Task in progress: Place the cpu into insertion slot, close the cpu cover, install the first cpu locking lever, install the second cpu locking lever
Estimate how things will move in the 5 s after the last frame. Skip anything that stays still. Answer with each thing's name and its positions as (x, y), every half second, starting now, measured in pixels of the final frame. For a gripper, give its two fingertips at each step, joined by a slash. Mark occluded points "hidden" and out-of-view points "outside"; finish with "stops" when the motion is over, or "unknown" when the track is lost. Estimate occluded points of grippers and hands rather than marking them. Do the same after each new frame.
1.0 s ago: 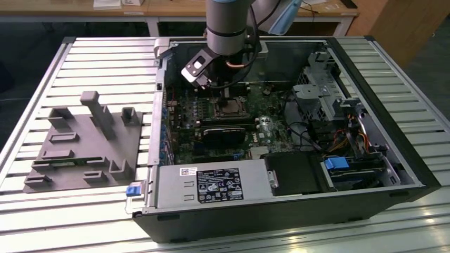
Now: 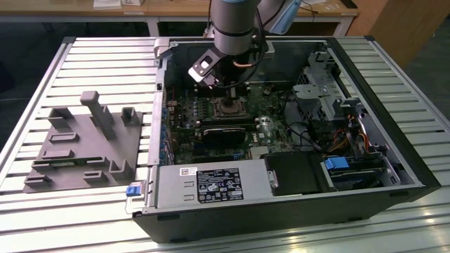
gripper: (228, 107)/(228, 107) (230, 107)/(230, 107) (231, 107)/(231, 107) (231, 107)/(231, 107) (231, 106)/(231, 106) (231, 105)/(231, 105) (232, 103)/(232, 103) (232, 101)/(232, 101) (232, 99)/(232, 99) (232, 96)/(232, 96) (233, 94)/(233, 94)

